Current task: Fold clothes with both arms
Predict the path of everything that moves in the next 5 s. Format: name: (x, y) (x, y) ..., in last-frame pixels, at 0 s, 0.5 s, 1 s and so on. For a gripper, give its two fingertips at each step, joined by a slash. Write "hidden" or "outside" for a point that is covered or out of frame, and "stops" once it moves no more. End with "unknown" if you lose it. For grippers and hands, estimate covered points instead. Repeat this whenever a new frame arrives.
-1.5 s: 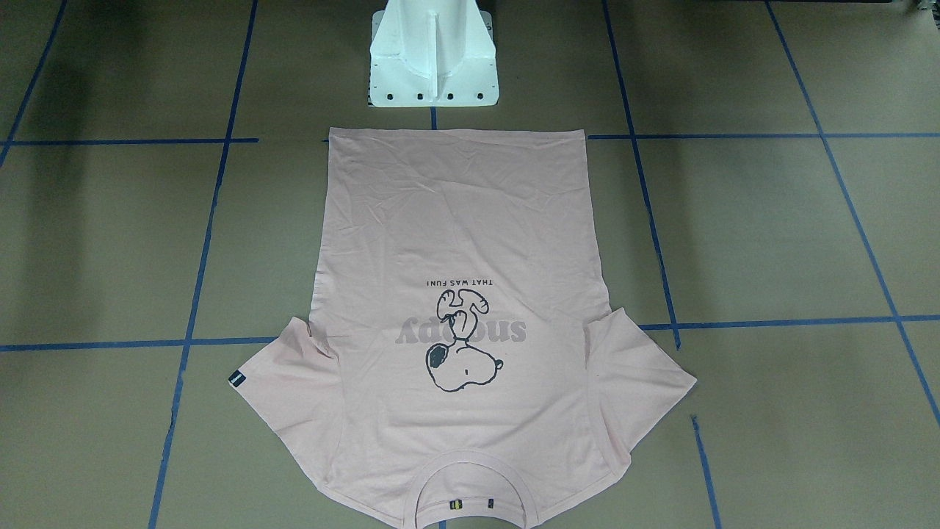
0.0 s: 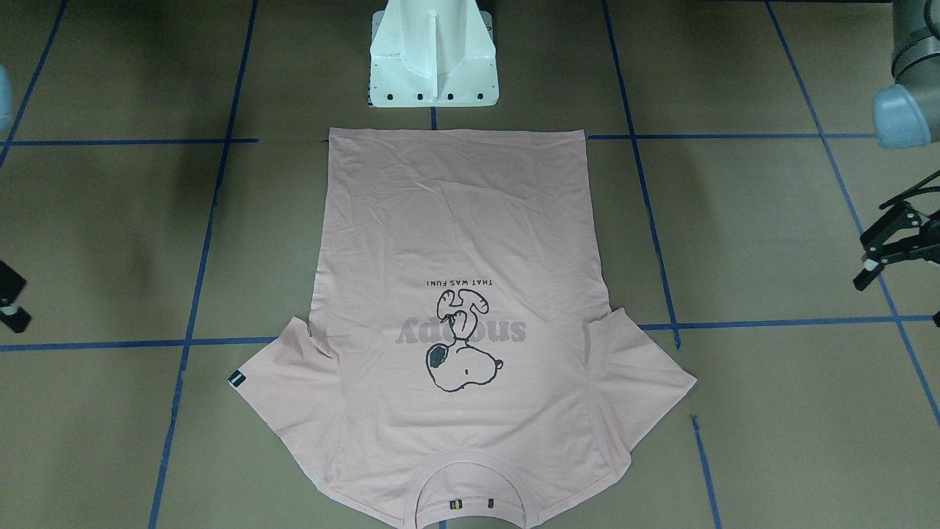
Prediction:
robot's left gripper: (936, 323)/(861, 289) (902, 323)/(831, 291) stops
robot's right gripper: (25, 328)/outside (188, 380)/(127, 382) (237, 394)/(194, 394) (255, 386)/(218, 386) (254, 385)/(219, 385) (250, 387)/(216, 387) (250, 386)/(218, 386) (240, 387)/(237, 387) (255, 383)/(254, 383) (314, 387)/(312, 387) (377, 406)/(376, 405)

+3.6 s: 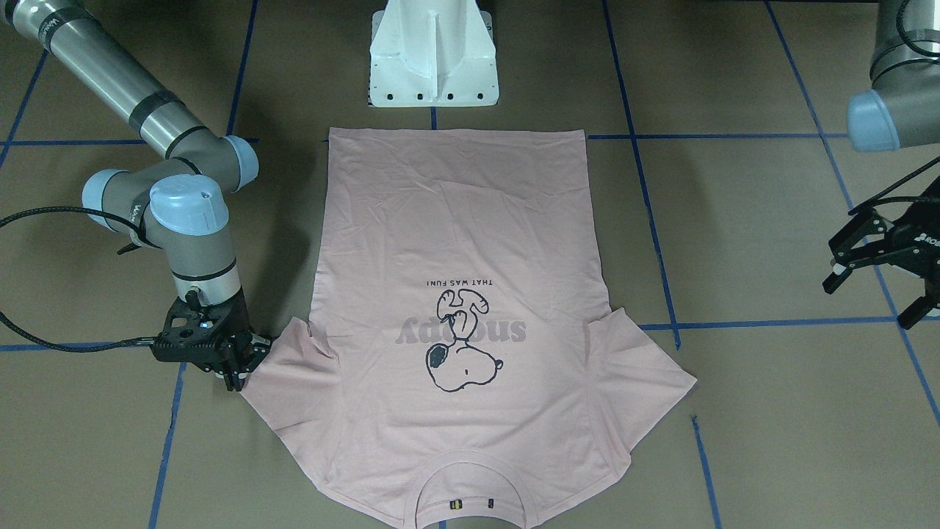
robot's left gripper: (898, 324)/(828, 291) (898, 323)/(828, 291) (898, 323)/(828, 291) (898, 324)/(828, 291) (885, 325)/(817, 292) (816, 349)/(751, 327) (744, 377)/(703, 373) (720, 393)/(683, 391) (708, 389)/(675, 388) (701, 386)/(673, 385) (696, 385)/(673, 383)
robot's right gripper: (241, 386)/(239, 386) (261, 383)/(259, 383) (326, 391)/(324, 391) (381, 405)/(379, 404) (408, 400)/(385, 396) (372, 383)/(301, 383) (208, 365)/(134, 383) (190, 361)/(116, 380) (187, 361)/(113, 379) (184, 360)/(111, 378) (179, 362)/(106, 379)

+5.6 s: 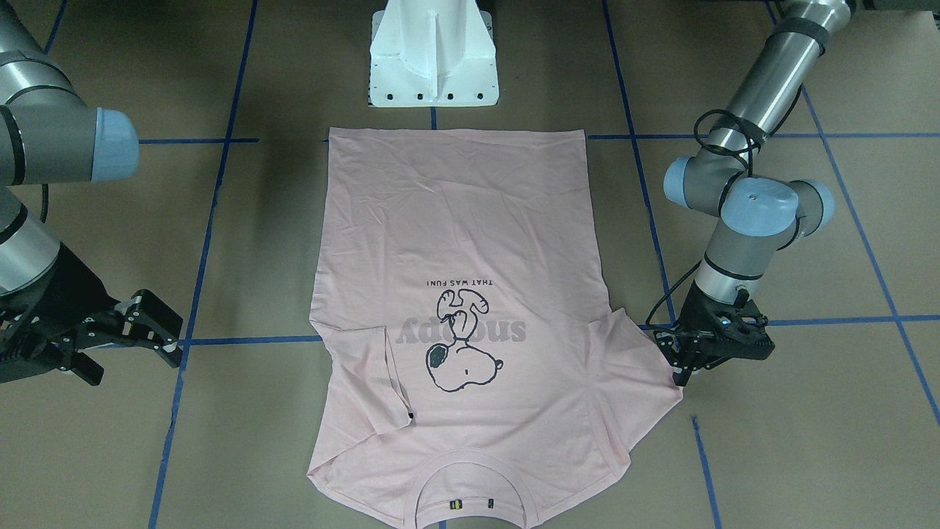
robot's left gripper: (674, 381)/(674, 381) (634, 369)/(633, 369) (564, 376)/(564, 376) (562, 378)/(544, 379) (586, 310)/(526, 302) (587, 218)/(531, 201) (586, 161)/(537, 149) (597, 146)/(561, 140) (596, 147)/(569, 144) (590, 144)/(569, 142) (585, 141)/(569, 139)
robot's right gripper: (178, 360)/(105, 378) (176, 360)/(102, 377) (177, 360)/(103, 377) (180, 358)/(107, 375) (236, 305)/(169, 319) (315, 177)/(258, 184) (348, 111)/(299, 114) (337, 106)/(292, 111) (336, 113)/(290, 118) stops

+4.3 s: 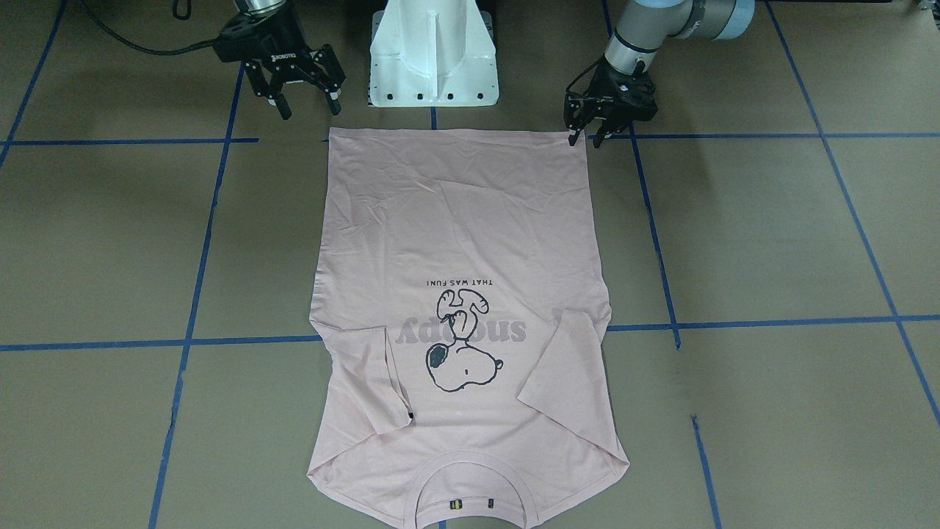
robot's left gripper: (593, 146)/(570, 144) (587, 142)/(569, 140) (581, 140)/(571, 138) (577, 138)/(573, 137) (572, 136)/(571, 136) (570, 135)/(569, 135) (570, 135)/(569, 135) (570, 135)/(569, 134) (570, 134)/(569, 134) (569, 133)/(568, 133) (564, 125)/(563, 125)
robot's right gripper: (335, 114)/(290, 118) (336, 114)/(290, 118) (337, 114)/(291, 118) (338, 114)/(294, 118) (345, 119)/(314, 120) (345, 127)/(318, 126) (345, 131)/(321, 130) (344, 134)/(320, 133) (346, 136)/(324, 135) (343, 137)/(334, 137) (340, 133)/(339, 133)

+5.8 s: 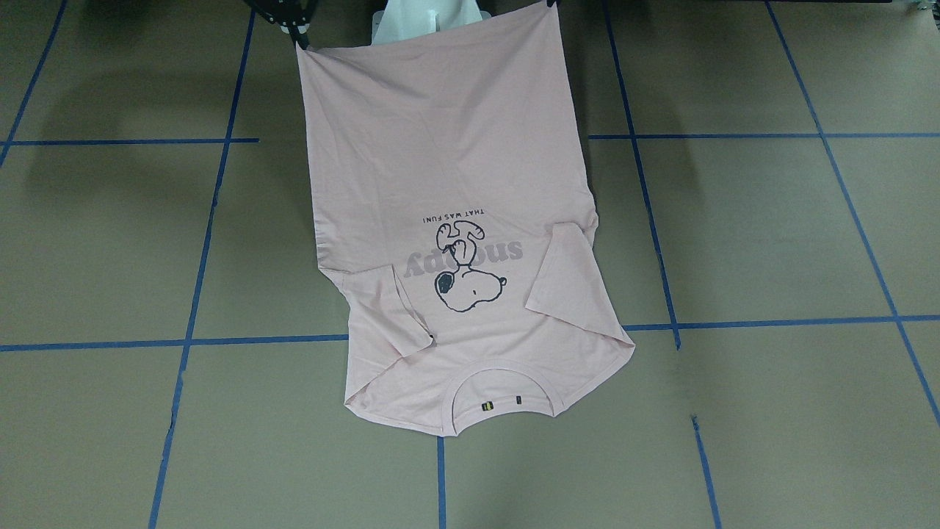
pink Snoopy T-shirt: (457, 240) (463, 261) (469, 283) (475, 301) (480, 312) (482, 316) (483, 320) (483, 320) (483, 320) (483, 320) (491, 321)
robot's left gripper: (550, 7)/(549, 7) (557, 51)/(555, 51) (594, 134)/(593, 134) (628, 218)/(627, 218) (661, 316)/(660, 316) (668, 356)/(666, 355) (693, 339)/(643, 330) (692, 272)/(646, 265) (631, 234)/(607, 232) (617, 229)/(594, 227) (604, 224)/(592, 223)
robot's right gripper: (304, 48)/(303, 48) (328, 86)/(327, 86) (316, 177)/(315, 177) (307, 246)/(306, 245) (336, 347)/(335, 347) (339, 384)/(338, 384) (358, 376)/(315, 373) (325, 350)/(262, 353) (322, 348)/(258, 351) stops

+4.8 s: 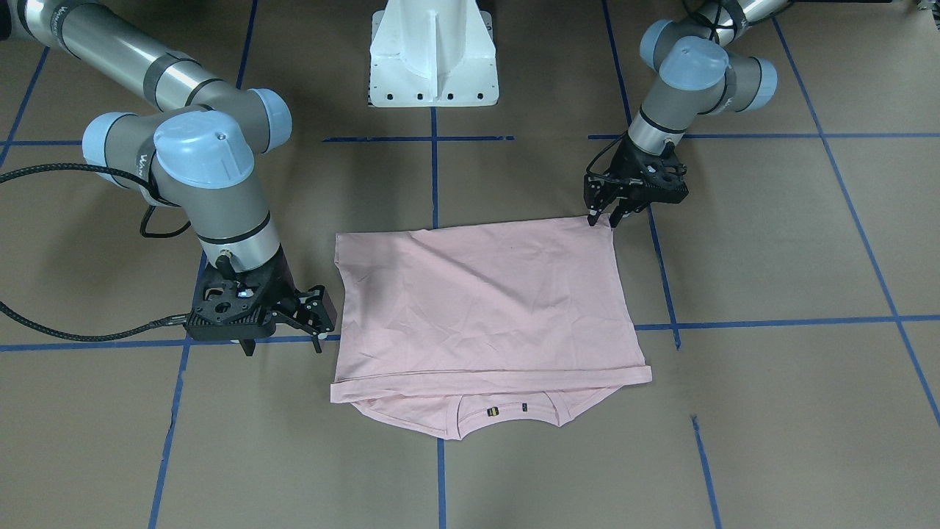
pink Snoopy T-shirt: (483, 320) (504, 322) (525, 324) (549, 339) (578, 366) (605, 392) stops
robot's left gripper: (610, 226)/(590, 224) (596, 220)/(595, 220) (649, 236)/(649, 235) (744, 371)/(744, 371) (783, 486)/(780, 486) (831, 473)/(782, 460) (826, 458)/(755, 436) (800, 449)/(732, 428) (800, 439)/(733, 419) stops
robot's right gripper: (319, 348)/(255, 351) (315, 348)/(253, 351) (315, 348)/(252, 350) (315, 343)/(252, 346) (317, 340)/(255, 343) (339, 335)/(279, 335) (437, 328)/(388, 318) (484, 314)/(442, 305) (488, 302)/(457, 297) (491, 301)/(465, 297) (496, 300)/(470, 297)

